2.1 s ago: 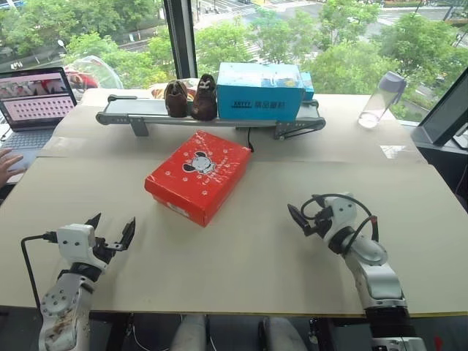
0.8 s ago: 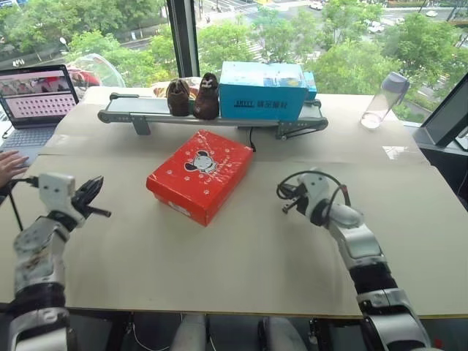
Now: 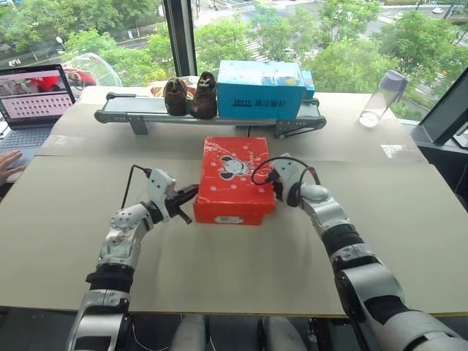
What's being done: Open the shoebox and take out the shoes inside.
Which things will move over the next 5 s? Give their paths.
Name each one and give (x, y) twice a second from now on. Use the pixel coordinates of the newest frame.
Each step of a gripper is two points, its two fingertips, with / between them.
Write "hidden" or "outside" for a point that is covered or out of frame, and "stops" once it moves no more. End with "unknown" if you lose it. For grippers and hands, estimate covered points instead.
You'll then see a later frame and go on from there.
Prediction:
red shoebox with hinged lid: (234, 181) (257, 204) (258, 208) (258, 208) (254, 204) (220, 196) (195, 204) (200, 208) stops
grey sneaker with white sole: hidden hidden hidden hidden hidden (251, 209) (247, 208) (244, 209) (240, 209) (238, 210) (235, 210)
left gripper: (197, 185)/(199, 189) (217, 206)/(219, 209) (186, 197)/(188, 200) (165, 190)/(169, 206) (143, 180)/(152, 216) (123, 155)/(136, 204) (121, 155)/(136, 208) (138, 188)/(150, 227) (135, 189)/(147, 226) (132, 189)/(145, 227) (129, 188)/(143, 226)
right gripper: (266, 179)/(269, 176) (295, 204)/(297, 201) (299, 207)/(301, 205) (296, 207)/(297, 205) (282, 197)/(282, 195) (212, 164)/(213, 162) (172, 162)/(174, 159) (212, 159)/(214, 156) (204, 179)/(205, 176) (190, 176)/(191, 174) (181, 180)/(183, 178)

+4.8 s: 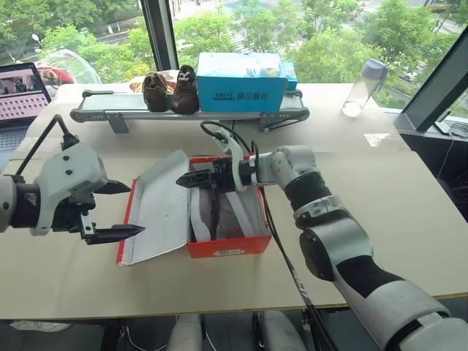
red shoebox with hinged lid: (196, 208) (196, 208) (196, 208) (196, 208) (196, 208) (196, 208) (196, 208) (195, 209) (193, 209) (192, 210) (186, 212)
grey sneaker with white sole: (235, 211) (235, 210) (234, 210) (233, 210) (233, 210) (233, 210) (238, 210) (260, 206) (292, 201) (325, 195) (329, 201)
left gripper: (132, 190)/(146, 228) (126, 185)/(139, 224) (121, 180)/(133, 219) (112, 167)/(125, 206) (112, 169)/(126, 207) (115, 171)/(131, 208) (119, 170)/(135, 207) (131, 166)/(145, 203) (147, 159)/(157, 196) (162, 153)/(170, 190) (159, 153)/(165, 190)
right gripper: (175, 183)/(177, 181) (190, 177)/(192, 174) (205, 171)/(207, 168) (208, 181)/(210, 177) (201, 183)/(203, 179) (208, 183)/(211, 179) (218, 185)/(220, 182) (246, 181)/(248, 177) (283, 175)/(285, 172) (321, 169)/(322, 166) (333, 145)/(340, 140)

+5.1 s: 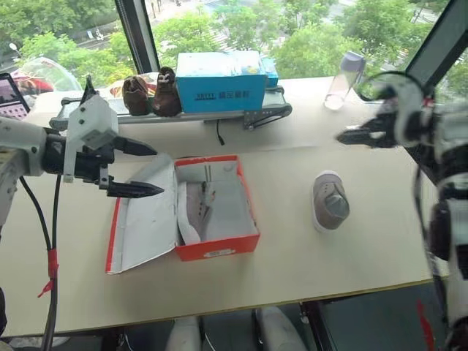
red shoebox with hinged lid: (185, 212) (200, 206) (195, 208) stops
grey sneaker with white sole: (330, 201) (347, 211) (341, 208) (341, 208) hidden (341, 208) stops
grey sneaker with white sole: (195, 213) (211, 209) (204, 211) (204, 211) (206, 204) (229, 141) (283, 158) (311, 190) (310, 200) stops
left gripper: (158, 154)/(165, 191) (149, 154)/(157, 191) (143, 157)/(152, 195) (135, 160)/(147, 197) (136, 160)/(147, 197) (148, 155)/(158, 191) (161, 154)/(169, 190) (159, 160)/(167, 195) (138, 166)/(155, 193) (108, 178)/(139, 191) (95, 197)/(137, 201)
right gripper: (336, 139)/(344, 132) (230, 178)/(235, 172) (206, 188)/(212, 182) (192, 191)/(195, 186) (197, 175)/(199, 172) (225, 102)/(228, 97) (282, 127)/(284, 123) (308, 164)/(310, 160) (310, 177)/(321, 173) (321, 177)/(344, 174) (327, 196)/(361, 188)

